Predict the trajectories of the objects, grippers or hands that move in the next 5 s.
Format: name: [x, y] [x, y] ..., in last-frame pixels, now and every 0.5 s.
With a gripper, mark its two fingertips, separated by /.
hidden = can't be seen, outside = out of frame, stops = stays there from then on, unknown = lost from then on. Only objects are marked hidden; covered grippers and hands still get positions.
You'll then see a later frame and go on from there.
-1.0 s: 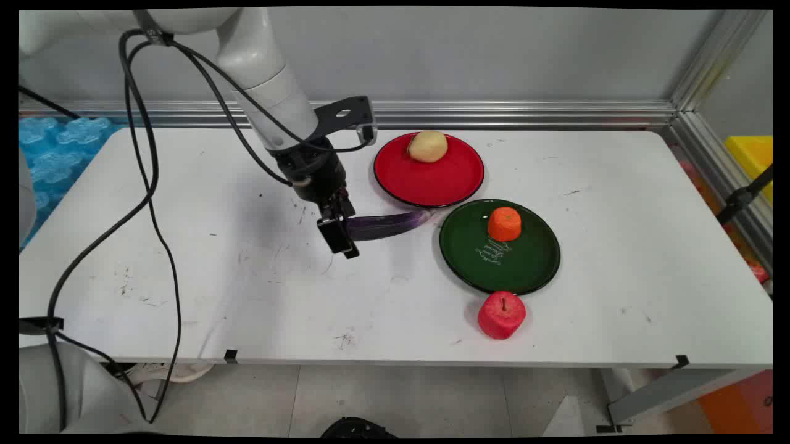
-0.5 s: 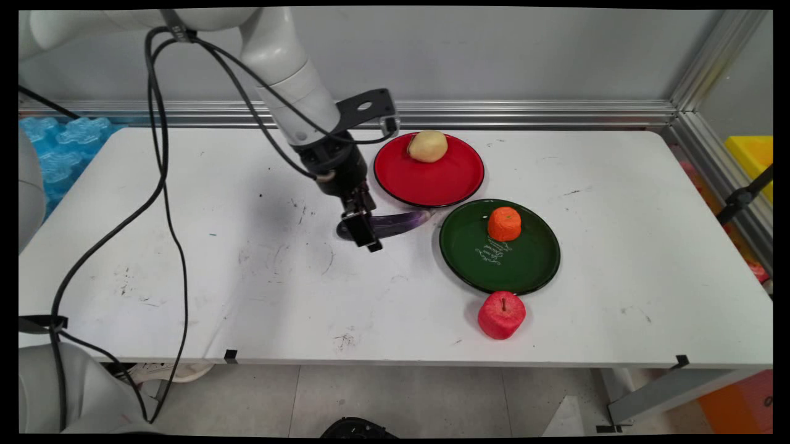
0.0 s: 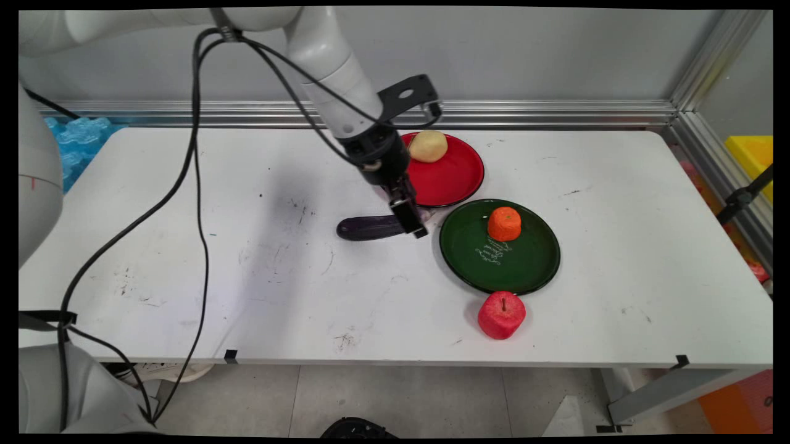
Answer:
black robot gripper: [422, 236]/[411, 195] [458, 231]/[445, 192] [494, 225]/[479, 188] [527, 221]/[511, 185] [520, 228]/[505, 192] [513, 234]/[500, 199] [505, 237]/[495, 206] [503, 240]/[494, 210] [505, 236]/[499, 215] [507, 233]/[501, 212] [500, 231]/[494, 210]

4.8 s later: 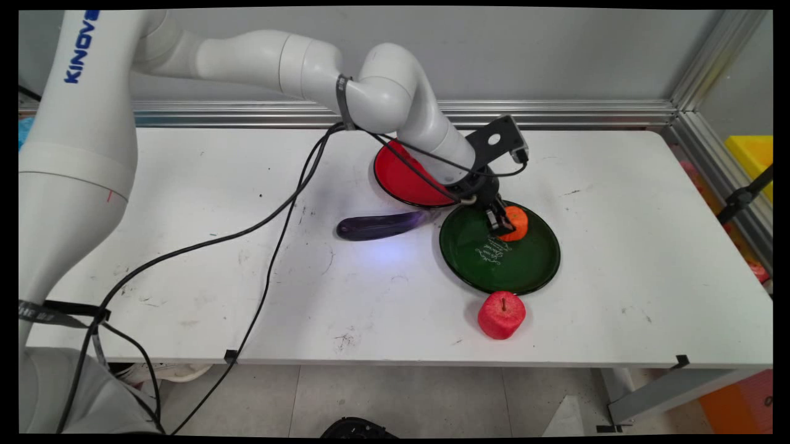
orange carrot piece: [511, 223] [490, 222] [470, 221] [447, 220] [392, 232] [362, 241] [344, 246] [338, 246] [336, 244] [349, 241] [371, 241]
black robot gripper: [509, 232]/[502, 211] [488, 230]/[480, 208] [466, 228]/[459, 206] [443, 227]/[435, 204] [388, 239]/[383, 212] [357, 249]/[354, 221] [339, 255]/[337, 227] [331, 255]/[331, 228] [330, 253]/[330, 226] [343, 250]/[342, 223] [366, 250]/[363, 225]

